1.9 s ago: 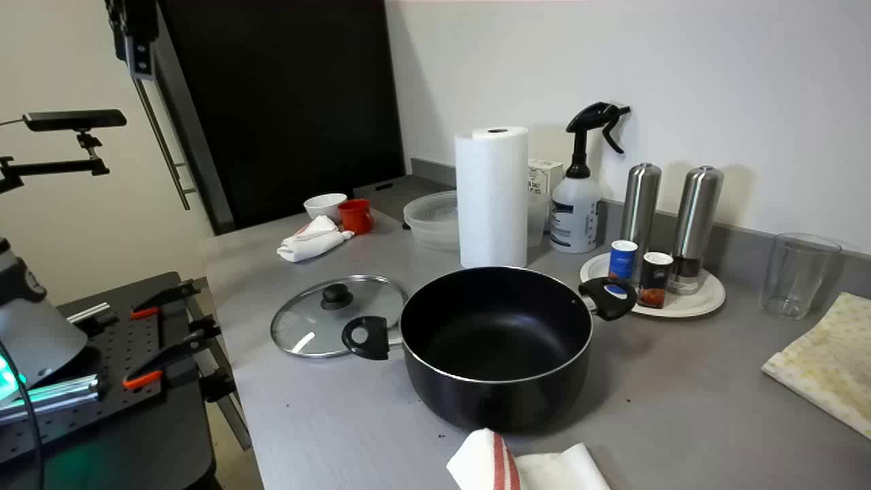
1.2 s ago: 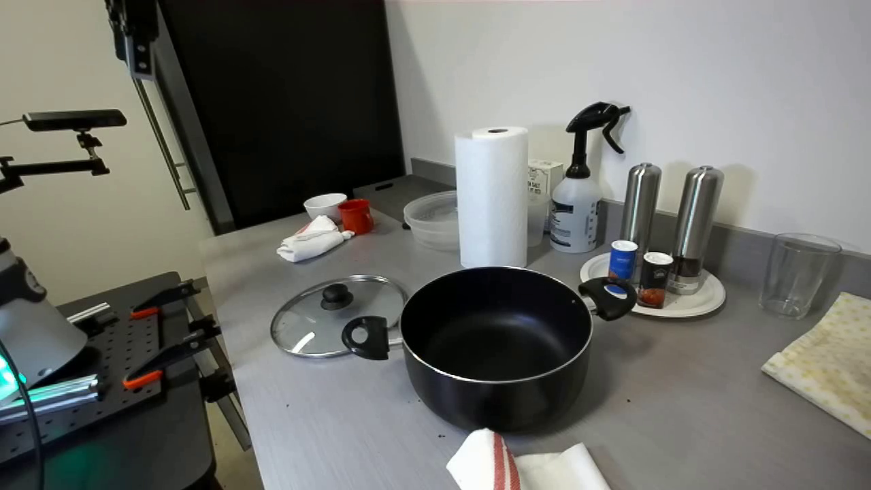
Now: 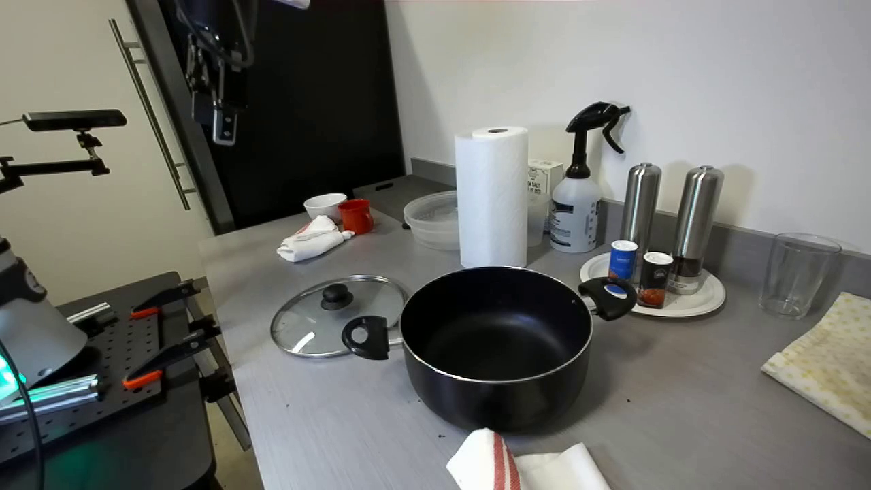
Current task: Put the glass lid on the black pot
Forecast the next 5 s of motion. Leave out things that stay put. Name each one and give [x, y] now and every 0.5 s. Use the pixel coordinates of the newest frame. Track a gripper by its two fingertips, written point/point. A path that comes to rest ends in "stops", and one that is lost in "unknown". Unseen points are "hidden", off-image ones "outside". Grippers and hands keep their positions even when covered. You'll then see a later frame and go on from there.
gripper: [223, 145]/[203, 127] [266, 180]/[241, 162] [301, 207]/[274, 190] [330, 229]/[300, 214] [358, 246]/[326, 233] [366, 261]/[334, 248] [364, 272]/[333, 259] [363, 286]/[333, 273] [357, 298]/[328, 284] [355, 302]/[326, 290] [349, 301]/[333, 294]

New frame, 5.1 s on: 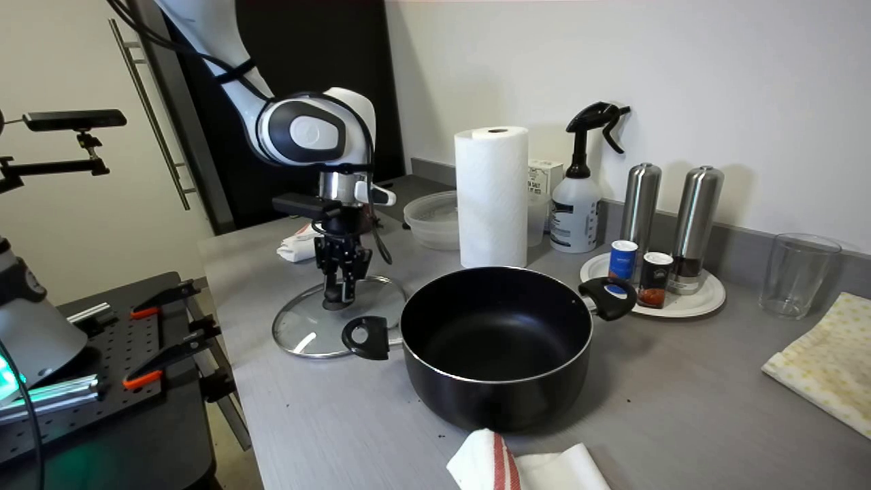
glass lid with black knob: [342, 316] [349, 291] [357, 266] [366, 236] [380, 198] [407, 175] [435, 171] [459, 187] [475, 210] [484, 239] [490, 267]
gripper: [349, 301]/[333, 294] [351, 298]/[335, 292] [361, 263]/[344, 259] [372, 219]/[355, 219] [383, 178]/[365, 179] [408, 148]/[390, 149] [439, 148]/[420, 146] [461, 169]/[443, 163] [478, 189]/[460, 179] [486, 221]/[469, 208] [492, 251]/[476, 234]

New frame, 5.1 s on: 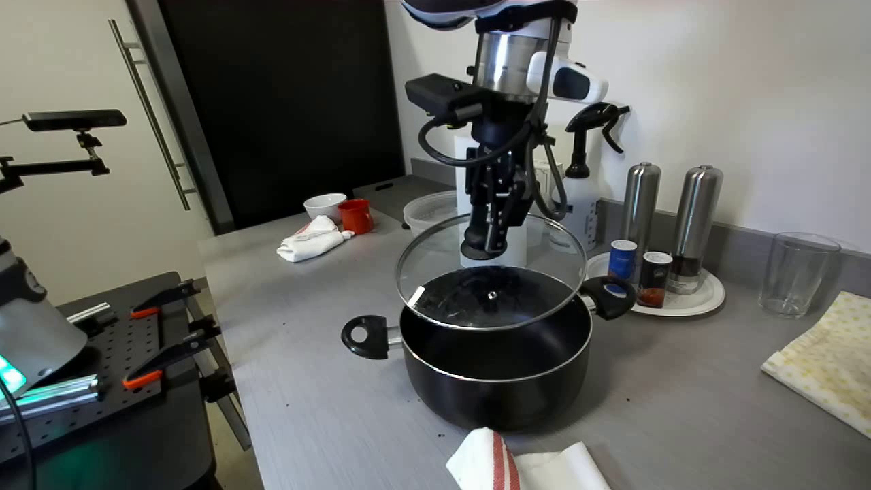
glass lid with black knob: [491, 271] [498, 286] [499, 297] [499, 308] [502, 310] [504, 311] [504, 311] [502, 309] [502, 310] [500, 314] [496, 318]
gripper: [494, 254]/[478, 237] [500, 269]/[486, 251] [502, 281]/[489, 261] [502, 293]/[489, 273] [503, 294]/[490, 274] [508, 293]/[495, 273] [507, 294]/[494, 274] [506, 292]/[492, 273] [505, 293]/[491, 274] [503, 297]/[489, 278] [500, 299]/[486, 280]

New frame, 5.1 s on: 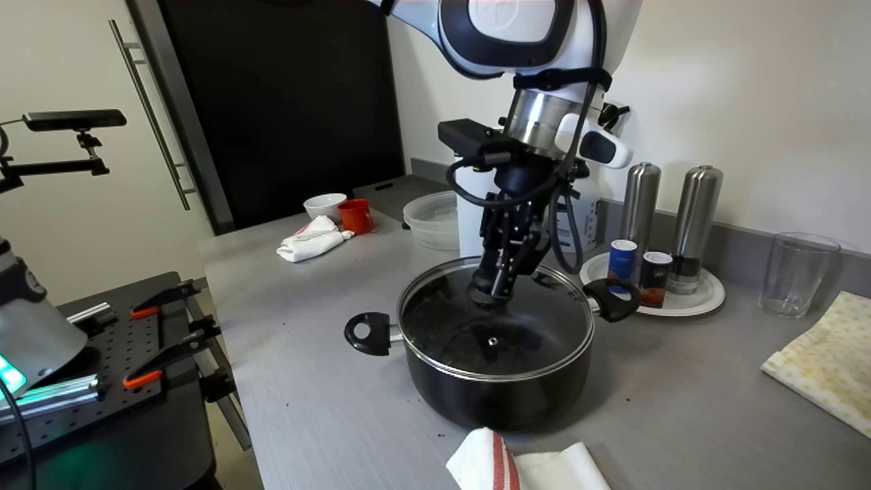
gripper: [499, 300]/[486, 280] [506, 308]/[483, 278] [513, 304]/[485, 269] [503, 274]/[474, 247] [474, 260]/[443, 239] [442, 256]/[412, 236] [428, 260]/[397, 240] [429, 262]/[398, 240] [444, 268]/[413, 243] [462, 280]/[430, 252] [480, 297]/[449, 266]

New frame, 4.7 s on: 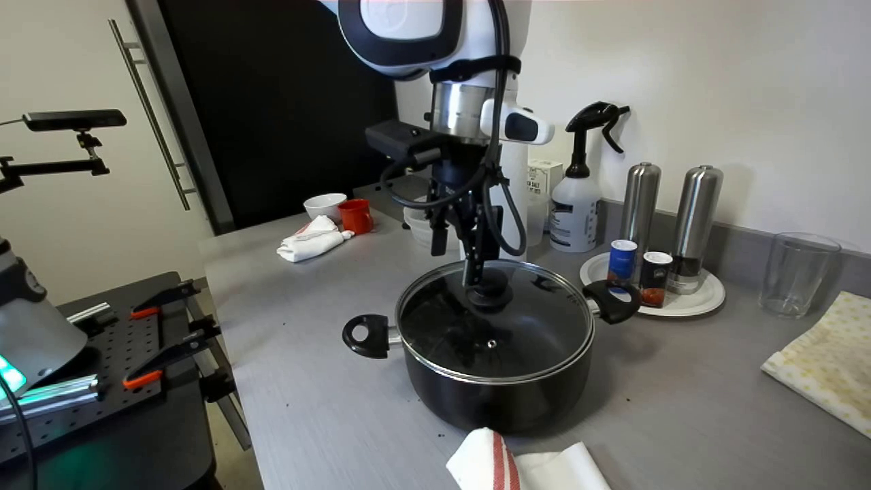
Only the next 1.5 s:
gripper: [470, 288]/[439, 259] [488, 301]/[457, 270] [496, 310]/[471, 283] [494, 307]/[478, 289]

